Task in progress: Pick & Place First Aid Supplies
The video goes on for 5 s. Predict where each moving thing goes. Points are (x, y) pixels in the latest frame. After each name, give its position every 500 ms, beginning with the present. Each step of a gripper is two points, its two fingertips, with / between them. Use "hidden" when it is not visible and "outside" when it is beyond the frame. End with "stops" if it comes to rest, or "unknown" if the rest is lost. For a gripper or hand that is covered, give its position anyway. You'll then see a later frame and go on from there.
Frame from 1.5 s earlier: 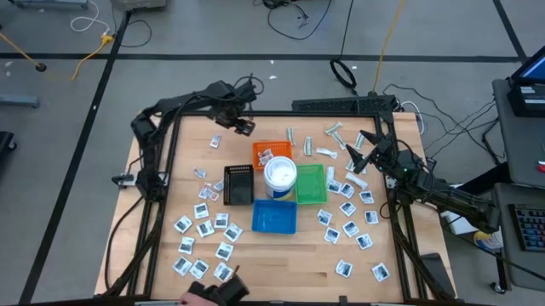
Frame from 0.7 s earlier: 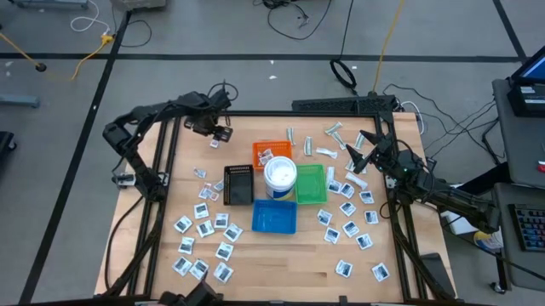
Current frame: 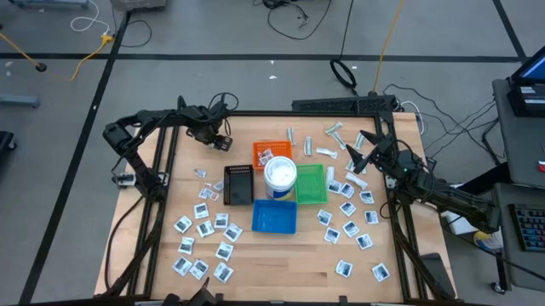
small white sachet: hidden hidden (215, 141) (215, 141) hidden hidden hidden hidden hidden hidden (265, 155)
robot's left gripper: (210, 142)/(219, 146) (214, 147)/(215, 147) (213, 145)/(213, 145) (213, 142)/(213, 142) (223, 146)/(223, 146) (251, 147)/(251, 147) (262, 150)/(262, 150) (266, 154)/(266, 155) (265, 149)/(265, 158) (255, 138)/(257, 148) (247, 136)/(252, 143)

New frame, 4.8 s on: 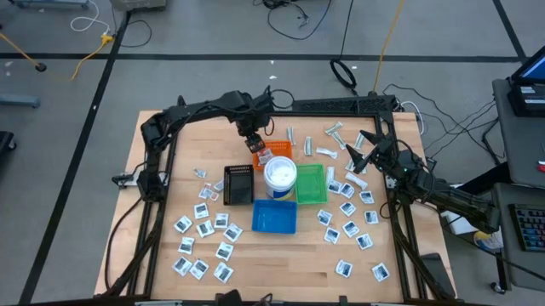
robot's left gripper: (249, 135)/(253, 143) (233, 143)/(238, 152) (205, 157)/(212, 169) (195, 165)/(200, 177) (196, 170)/(200, 182) (195, 171)/(199, 183) (198, 178)/(198, 180) stops

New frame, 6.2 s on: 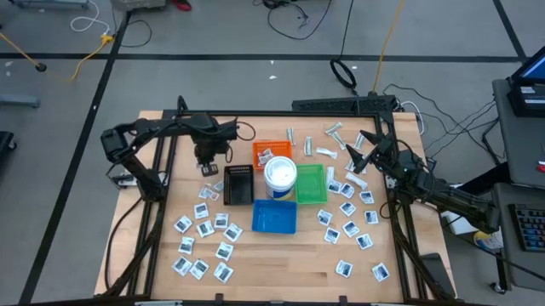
small white sachet: (203, 166) (218, 147) hidden hidden hidden hidden (266, 156) stops
robot's left gripper: (202, 163)/(202, 163) (219, 145)/(219, 145) (248, 141)/(248, 141) (262, 147)/(262, 147) (264, 149)/(264, 151) (256, 139)/(258, 148) (242, 135)/(249, 141) (222, 150)/(230, 158) (196, 173)/(208, 182) (205, 178)/(214, 188) (212, 178)/(219, 190)

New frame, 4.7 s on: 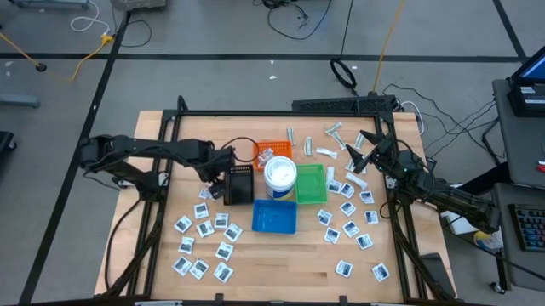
robot's left gripper: (213, 177)/(220, 188) (212, 180)/(218, 191) (216, 181)/(221, 192) (218, 185)/(219, 188) (216, 184)/(216, 184) (205, 176)/(205, 176) (216, 163)/(216, 163) (246, 148)/(246, 148) (261, 152)/(261, 152) (263, 153)/(263, 156) (259, 138)/(262, 149)

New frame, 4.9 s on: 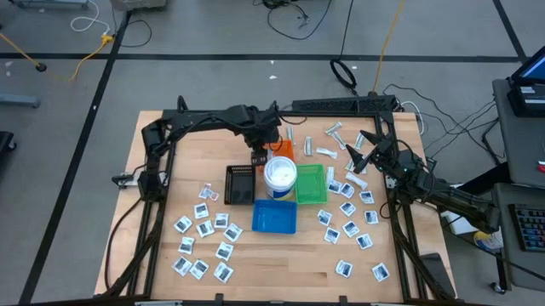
small white sachet: (205, 191) (205, 191) (205, 191) (205, 191) (205, 191) (205, 191) (204, 191) (203, 185) (201, 170) (212, 155) (223, 147)
robot's left gripper: (261, 143)/(263, 154) (248, 132)/(256, 141) (224, 144)/(234, 150) (206, 166)/(215, 170) (197, 174)/(208, 179) (199, 181)/(209, 185) (203, 183)/(207, 185) (205, 182)/(205, 182) (202, 164)/(202, 164) (216, 154)/(216, 154) (251, 144)/(251, 144)

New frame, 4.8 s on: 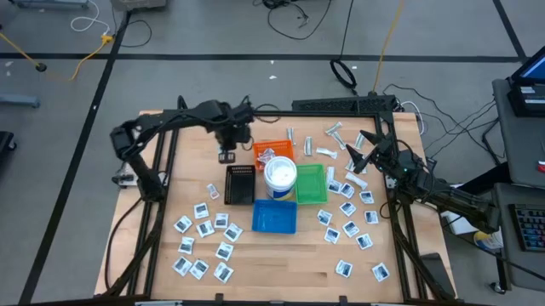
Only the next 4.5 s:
small white sachet: (223, 147) hidden hidden hidden (272, 154) stops
robot's left gripper: (233, 148)/(233, 148) (267, 141)/(267, 141) (273, 151)/(273, 151) (275, 147)/(275, 152) (262, 136)/(264, 148) (248, 141)/(247, 154) (225, 159)/(224, 172) (213, 169)/(212, 181) (215, 179)/(214, 192) (215, 184)/(213, 197)

